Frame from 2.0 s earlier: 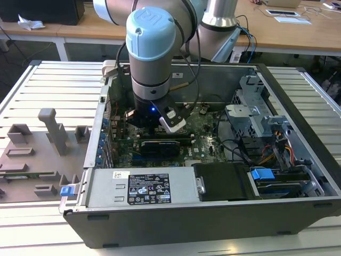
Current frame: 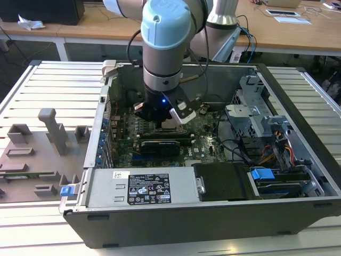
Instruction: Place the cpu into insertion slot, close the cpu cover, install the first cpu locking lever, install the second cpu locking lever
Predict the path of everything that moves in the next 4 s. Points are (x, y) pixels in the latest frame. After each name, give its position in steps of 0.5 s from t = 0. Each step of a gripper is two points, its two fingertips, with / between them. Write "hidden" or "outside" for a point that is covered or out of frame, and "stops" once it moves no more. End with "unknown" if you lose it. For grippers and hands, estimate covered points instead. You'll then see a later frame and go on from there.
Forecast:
gripper: (158, 126)/(158, 126) (166, 124)/(166, 124) (171, 120)/(171, 120) (171, 122)/(171, 122) (172, 119)/(172, 119) (173, 111)/(172, 111) (173, 106)/(173, 106) (174, 101)/(174, 101) (174, 98)/(174, 98)

